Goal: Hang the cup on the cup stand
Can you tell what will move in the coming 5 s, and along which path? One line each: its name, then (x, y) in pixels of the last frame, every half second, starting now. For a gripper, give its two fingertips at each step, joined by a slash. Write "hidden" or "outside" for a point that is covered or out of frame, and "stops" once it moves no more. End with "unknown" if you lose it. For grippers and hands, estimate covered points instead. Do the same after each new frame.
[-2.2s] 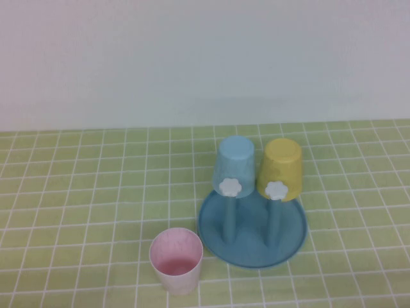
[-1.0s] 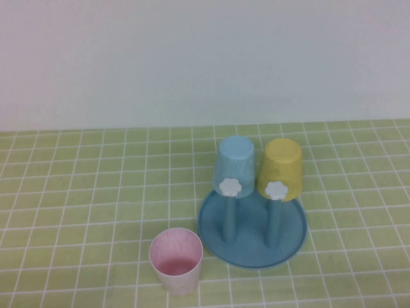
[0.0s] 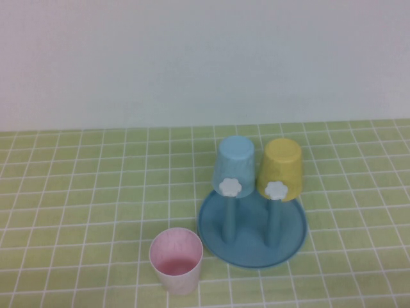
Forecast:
robot's left gripper: outside outside outside outside outside outside outside (19, 256)/(20, 256) (65, 253)/(65, 253) (103, 205)/(124, 209) (141, 223)/(161, 233)

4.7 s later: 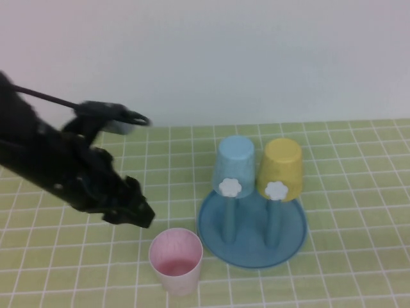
pink cup: (177, 261) (177, 261) (172, 262) (268, 227) (363, 193) (381, 210) (399, 228) (406, 234) (406, 222) hidden hidden
robot's left gripper: (131, 210)/(151, 218) (142, 231)/(162, 240) (159, 243)/(159, 244) (225, 174)/(225, 174) (342, 170)/(342, 170) (404, 186)/(404, 186) outside outside outside outside outside

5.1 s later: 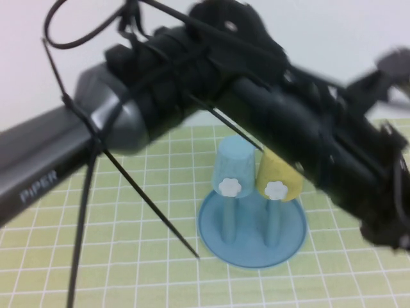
pink cup: hidden hidden (407, 240) (402, 155) (396, 69) (398, 54) (399, 60) (400, 70) (400, 74) (403, 71) (405, 73)
robot's left gripper: outside outside outside outside outside outside outside outside outside outside (405, 73)/outside

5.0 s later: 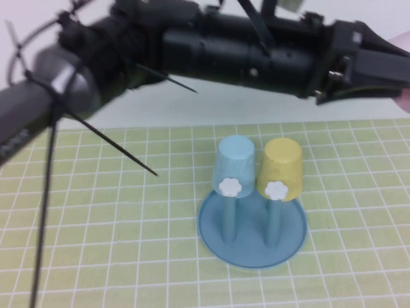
pink cup: (405, 73) (355, 95) (305, 117) (265, 139) (241, 161) (231, 185) (230, 206) (235, 208) stops
robot's left gripper: (405, 73)/outside (276, 84)/(276, 84) (139, 68)/(139, 68) (118, 139)/(119, 139) (119, 147)/(119, 147) (123, 145)/(123, 145) (123, 145)/(123, 145) (114, 148)/(115, 148) (78, 193)/(78, 193) (49, 233)/(49, 233) (49, 247)/(49, 247)
robot's right gripper: outside (406, 67)/(409, 87) (307, 119)/(326, 111) (233, 133)/(253, 116) (221, 156)/(241, 138) (219, 176)/(238, 158) (218, 178)/(241, 160) (240, 113)/(256, 102) (362, 93)/(367, 90) outside outside

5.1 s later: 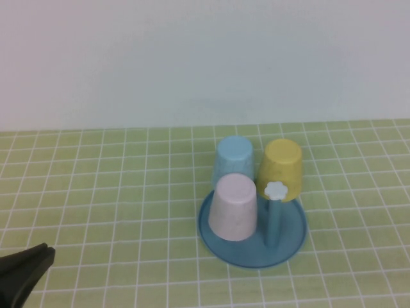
robot's left gripper: (49, 251)/(50, 251) (52, 247)/(52, 247) (53, 248)/(53, 248) (53, 248)/(53, 248) (22, 266)/(23, 266) outside outside outside stops

